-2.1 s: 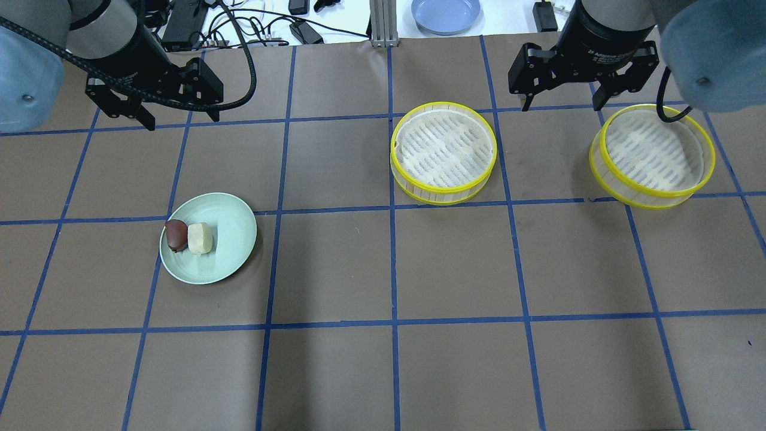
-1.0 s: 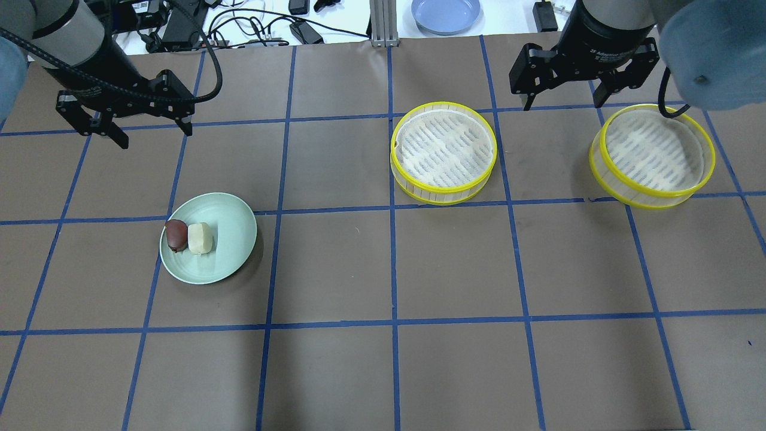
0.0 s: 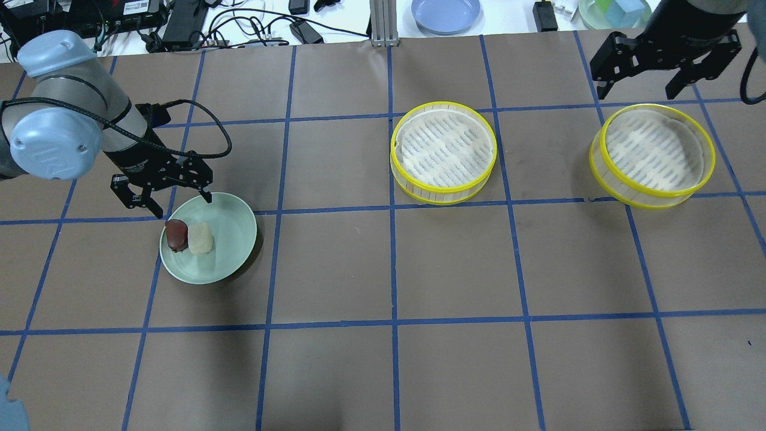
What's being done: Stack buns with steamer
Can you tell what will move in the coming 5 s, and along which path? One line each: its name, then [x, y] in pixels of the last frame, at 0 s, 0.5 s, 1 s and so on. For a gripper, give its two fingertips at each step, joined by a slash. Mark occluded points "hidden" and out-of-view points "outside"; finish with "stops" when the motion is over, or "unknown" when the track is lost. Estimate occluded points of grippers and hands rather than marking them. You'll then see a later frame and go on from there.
white bun: [200, 238] [200, 238] [200, 238] [202, 238] [204, 228] [236, 172] [308, 124] [377, 122] [411, 141] [413, 151] [408, 152]
yellow-rimmed steamer basket: [652, 156] [652, 156] [652, 156] [652, 156] [652, 156] [652, 156] [656, 162] [662, 150] [646, 138] [624, 128] [602, 126]
robot's left gripper: [163, 215]/[208, 200] [179, 231]/[221, 217] [184, 240]/[225, 228] [184, 244]/[224, 233] [202, 234]/[210, 232] [231, 175]/[236, 173] [308, 124]/[311, 122] [376, 122]/[379, 119] [413, 141]/[415, 139] [412, 154]/[431, 138] [405, 156]/[435, 128]
robot's right gripper: [602, 95]/[665, 95] [656, 101]/[714, 100] [683, 111]/[731, 106] [693, 132]/[736, 128] [688, 150]/[721, 146] [697, 155]/[708, 153] [701, 151]/[705, 151] [710, 141]/[715, 141] [701, 133]/[705, 133] [678, 125]/[683, 125] [656, 124]/[660, 124]

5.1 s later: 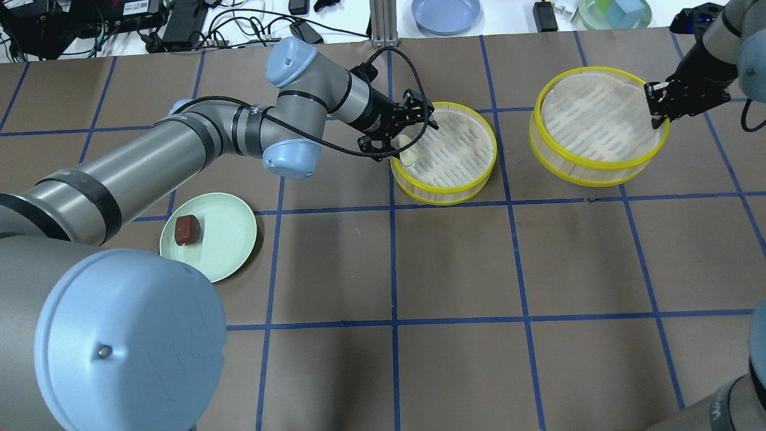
yellow-rimmed steamer basket: [600, 126] [595, 124] [574, 123] [519, 123] [464, 123] [450, 126] [447, 129] [445, 133] stops
robot's left gripper: [405, 156]/[435, 128] [406, 153]/[435, 125] [386, 132]/[417, 101] [296, 130]/[332, 105] [206, 176]/[247, 160] [174, 216]/[213, 201] [173, 237]/[213, 224] [166, 235]/[207, 225] [170, 221]/[207, 211] [176, 219]/[210, 206] [173, 232]/[213, 218]
robot's right gripper: [655, 124]/[660, 124] [655, 123]/[659, 124] [637, 121]/[642, 121] [573, 119]/[578, 120] [512, 130]/[517, 131] [503, 135]/[508, 136] [501, 141]/[505, 142] [499, 139]/[503, 140] [498, 143]/[502, 144] [497, 143]/[503, 144] [491, 117]/[527, 124]

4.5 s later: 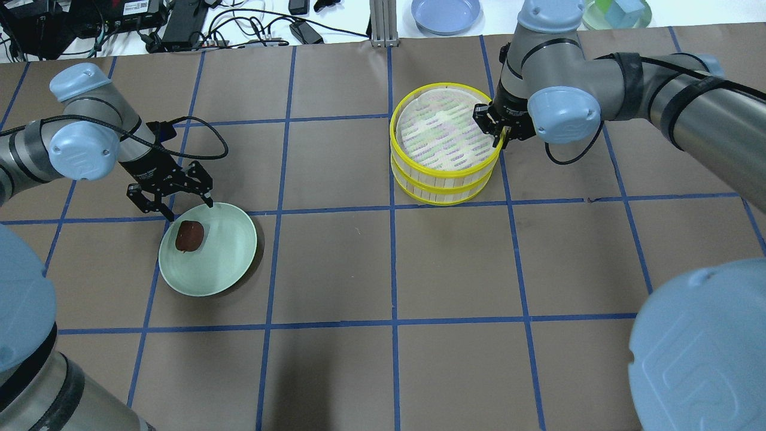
brown bun: [189, 236] [191, 234] [191, 233] [191, 230] [210, 204] [268, 144] [360, 106] [411, 109] [426, 124] [474, 132] [480, 132]
robot's left gripper: [176, 219]/[210, 206] [173, 232]/[213, 218] [171, 244]/[212, 231] [178, 242]/[208, 232] [197, 215]/[205, 212] [265, 145]/[271, 141] [359, 106]/[362, 102] [420, 110]/[423, 107] [416, 127]/[441, 98] [409, 116]/[439, 77] [340, 100]/[377, 68]
robot's right gripper: [497, 143]/[503, 144] [491, 117]/[527, 124] [513, 114]/[574, 120] [537, 112]/[607, 111] [543, 109]/[615, 107] [542, 122]/[613, 120] [542, 141]/[614, 139] stops

